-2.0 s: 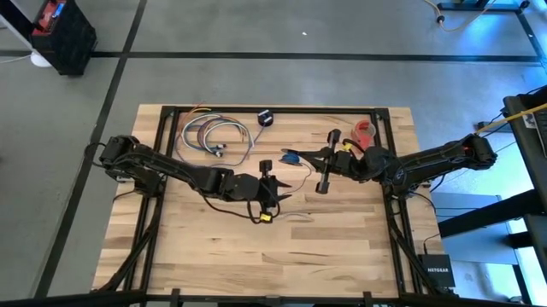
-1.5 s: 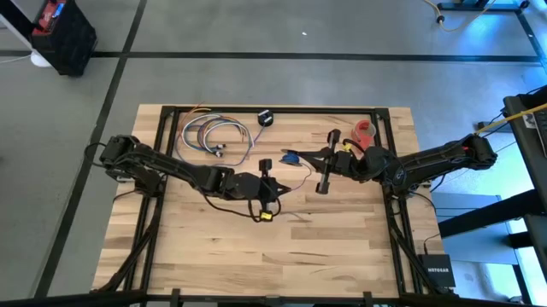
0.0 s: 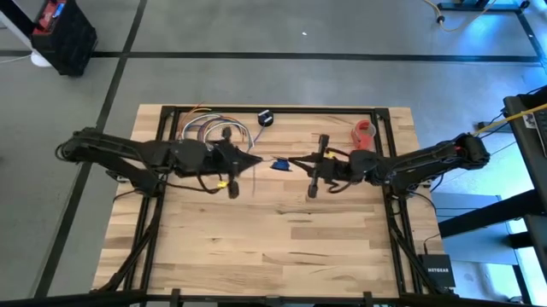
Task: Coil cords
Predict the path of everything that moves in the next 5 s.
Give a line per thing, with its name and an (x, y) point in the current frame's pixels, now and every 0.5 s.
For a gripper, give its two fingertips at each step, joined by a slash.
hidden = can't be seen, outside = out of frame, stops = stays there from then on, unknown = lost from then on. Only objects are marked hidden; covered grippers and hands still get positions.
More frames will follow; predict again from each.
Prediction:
blue spool: (281, 165) (273, 156) (276, 152) (276, 148) (277, 145) (280, 148) (289, 149) (289, 159) (288, 172) (287, 180) (287, 182)
thin pale cord: (259, 170) (277, 186) (283, 189) (280, 181) (280, 174) (276, 172) (286, 179) (291, 189) (293, 198) (294, 203) (295, 204)
robot's left gripper: (261, 159)/(261, 159) (285, 173)/(285, 174) (289, 177)/(289, 177) (295, 175)/(295, 175) (300, 165)/(300, 165) (297, 165)/(297, 165) (291, 179)/(292, 183) (267, 186)/(268, 196) (276, 173)/(277, 184) (279, 177)/(280, 188) (281, 184)/(281, 185)
robot's right gripper: (289, 159)/(289, 159) (280, 149)/(280, 149) (283, 146)/(283, 146) (284, 145)/(284, 145) (284, 146)/(284, 146) (288, 148)/(288, 147) (295, 145)/(295, 145) (300, 151)/(300, 150) (291, 166)/(292, 166) (288, 174)/(288, 174) (287, 177)/(287, 176)

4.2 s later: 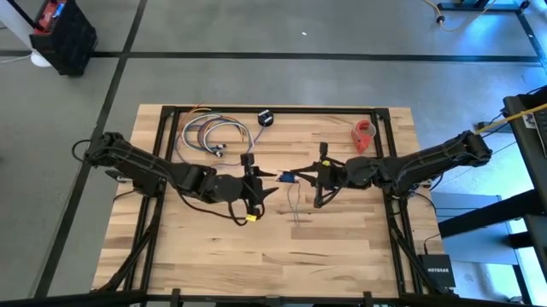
blue spool: (287, 177) (286, 182) (287, 182) (287, 180) (288, 177) (291, 147) (282, 137) (268, 121) (267, 145) (272, 163) (272, 164)
thin pale cord: (294, 202) (294, 204) (295, 204) (295, 202) (295, 200) (299, 182) (299, 177) (293, 171) (297, 178) (296, 184) (294, 185)
robot's left gripper: (277, 174)/(278, 186) (281, 182)/(281, 189) (281, 184)/(281, 184) (280, 183)/(280, 183) (280, 178)/(280, 178) (285, 151)/(285, 151) (276, 140)/(276, 140) (263, 127)/(263, 127) (263, 156)/(263, 156) (267, 163)/(267, 164) (267, 165)/(267, 166)
robot's right gripper: (290, 171)/(290, 171) (287, 175)/(287, 175) (287, 178)/(287, 175) (288, 179)/(288, 176) (314, 190)/(314, 179) (316, 143)/(319, 133) (302, 128)/(304, 119) (293, 119)/(296, 110) (291, 135)/(293, 127) (299, 159)/(301, 150) (291, 166)/(292, 157)

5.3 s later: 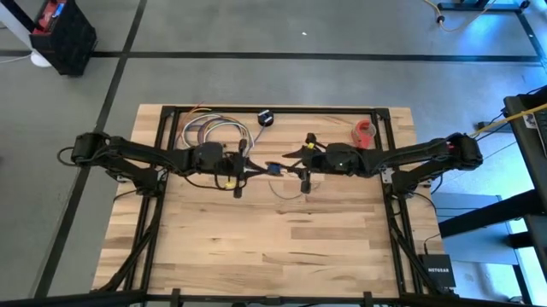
blue spool: (273, 169) (273, 172) (271, 170) (271, 162) (281, 145) (288, 127) (285, 132) (281, 136) (280, 139) stops
thin pale cord: (295, 188) (295, 191) (286, 201) (285, 198) (288, 185) (285, 177) (287, 181) (288, 184) (286, 183) (284, 181) (281, 179)
robot's left gripper: (268, 170)/(268, 171) (265, 175)/(265, 175) (266, 174)/(266, 174) (265, 165)/(265, 167) (258, 164)/(258, 173) (266, 154)/(267, 163) (267, 153)/(268, 162) (278, 158)/(279, 165) (277, 159)/(278, 167) (279, 157)/(280, 164) (272, 152)/(272, 152)
robot's right gripper: (281, 167)/(282, 158) (280, 171)/(280, 161) (277, 169)/(278, 163) (278, 161)/(279, 160) (289, 142)/(289, 142) (296, 127)/(296, 127) (290, 131)/(290, 131) (289, 135)/(289, 135) (288, 137)/(288, 137) stops

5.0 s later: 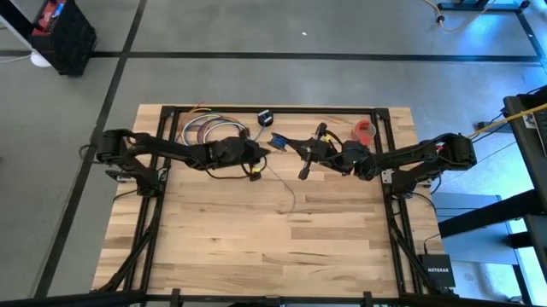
thin pale cord: (281, 179) (258, 159) (262, 159) (279, 168) (292, 174) (291, 170) stops
robot's left gripper: (272, 152)/(272, 152) (243, 132)/(243, 132) (253, 136)/(253, 136) (285, 149)/(285, 149) (291, 155)/(291, 156) (287, 155)/(288, 162) (282, 161)/(283, 168) (290, 171)/(290, 177) (292, 168)/(292, 175) (288, 171)/(288, 177) (291, 168)/(291, 175)

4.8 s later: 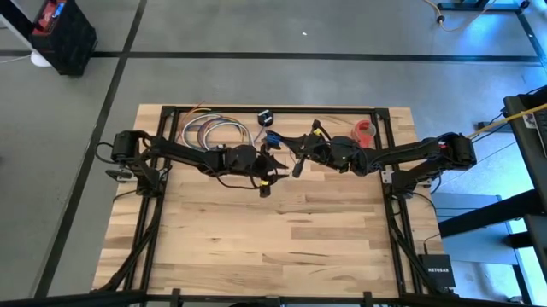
blue spool: (273, 139) (273, 139) (272, 139) (273, 138) (279, 148) (282, 154) (277, 149) (271, 142) (271, 138) stops
thin pale cord: (288, 167) (288, 167) (288, 167) (285, 165) (270, 156) (260, 148) (265, 153) (271, 159) (272, 153) (274, 150) (279, 153)
robot's left gripper: (289, 170)/(289, 176) (293, 171)/(293, 178) (293, 173)/(292, 178) (290, 170)/(290, 170) (269, 158)/(269, 158) (252, 140)/(252, 140) (262, 147)/(262, 147) (282, 159)/(282, 159) (277, 156)/(277, 156) (277, 153)/(277, 153) (280, 149)/(280, 150)
robot's right gripper: (281, 138)/(281, 138) (281, 138)/(281, 138) (281, 138)/(281, 138) (280, 137)/(280, 137) (288, 147)/(288, 146) (291, 154)/(291, 153) (285, 146)/(285, 146) (276, 140)/(276, 140) (277, 134)/(277, 134) (281, 132)/(281, 132) (281, 137)/(281, 137)

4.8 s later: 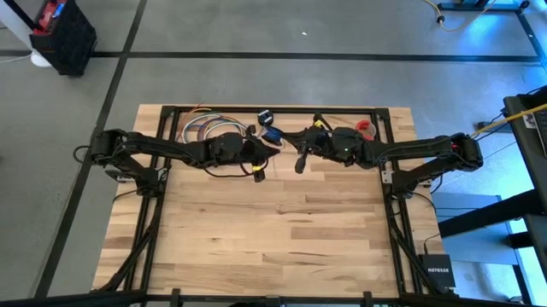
blue spool: (273, 136) (273, 139) (273, 140) (274, 140) (274, 142) (278, 151) (268, 149) (268, 147) (268, 144) (268, 142) (268, 140)
thin pale cord: (277, 150) (281, 157) (281, 157) (278, 156) (269, 151) (257, 149) (261, 153) (269, 154) (270, 151) (269, 146) (268, 143)
robot's left gripper: (280, 150)/(280, 151) (278, 150)/(279, 155) (279, 160)/(279, 169) (281, 165)/(281, 170) (270, 155)/(270, 155) (246, 149)/(246, 149) (259, 154)/(259, 154) (281, 163)/(281, 163) (281, 153)/(281, 153) (278, 151)/(278, 152) (273, 150)/(273, 150)
robot's right gripper: (282, 133)/(282, 133) (281, 138)/(281, 138) (281, 137)/(282, 137) (281, 138)/(282, 137) (282, 142)/(282, 141) (285, 147)/(285, 147) (276, 146)/(276, 145) (273, 144)/(273, 144) (270, 135)/(270, 134) (273, 133)/(273, 133) (279, 142)/(279, 141)

